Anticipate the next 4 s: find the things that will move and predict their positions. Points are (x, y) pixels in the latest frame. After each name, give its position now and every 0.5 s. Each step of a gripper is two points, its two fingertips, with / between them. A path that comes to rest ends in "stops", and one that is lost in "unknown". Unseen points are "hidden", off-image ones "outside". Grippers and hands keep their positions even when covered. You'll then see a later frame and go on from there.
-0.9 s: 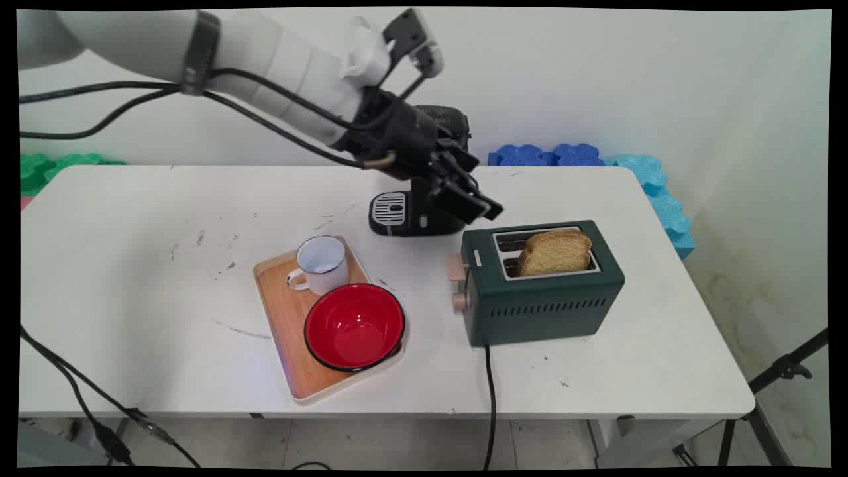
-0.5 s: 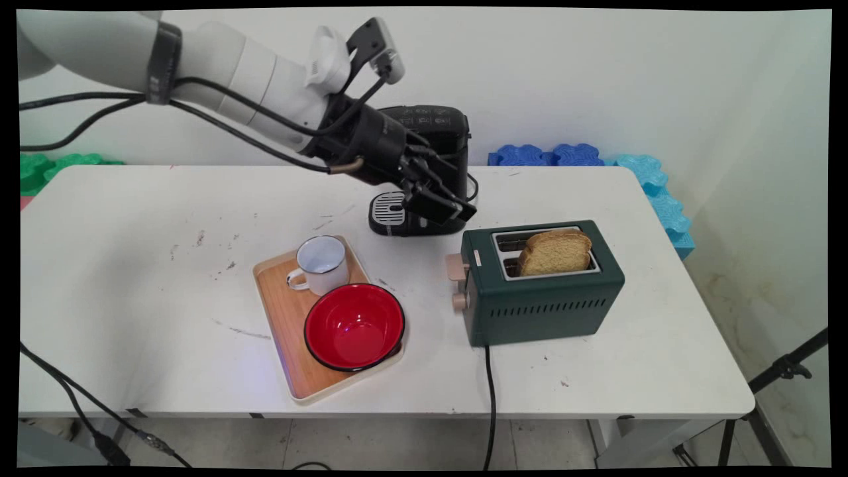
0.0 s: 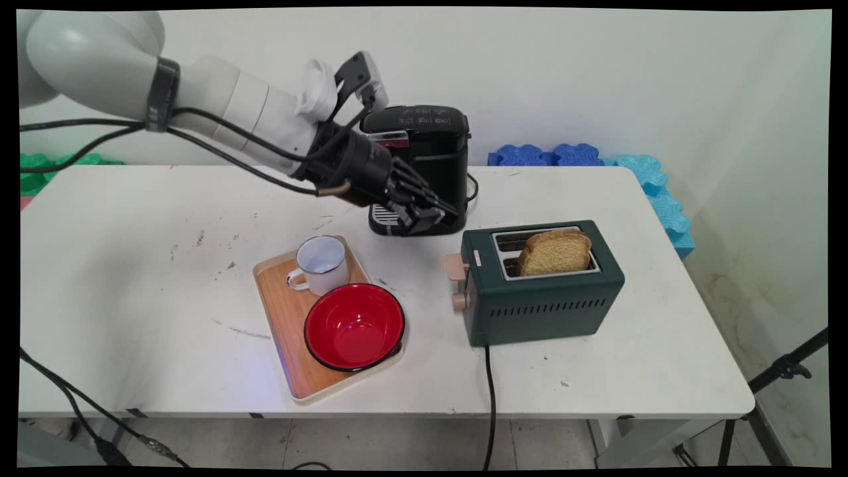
beige toaster lever: (456, 266) (456, 266) (456, 266) (456, 268) (456, 269) (456, 273) (455, 279) (454, 283) (455, 287)
black robot gripper: (436, 221)/(441, 213) (443, 244)/(449, 236) (444, 257)/(450, 249) (448, 264)/(454, 256) (454, 268)/(459, 260) (455, 271)/(459, 263) (452, 276)/(456, 268) stops

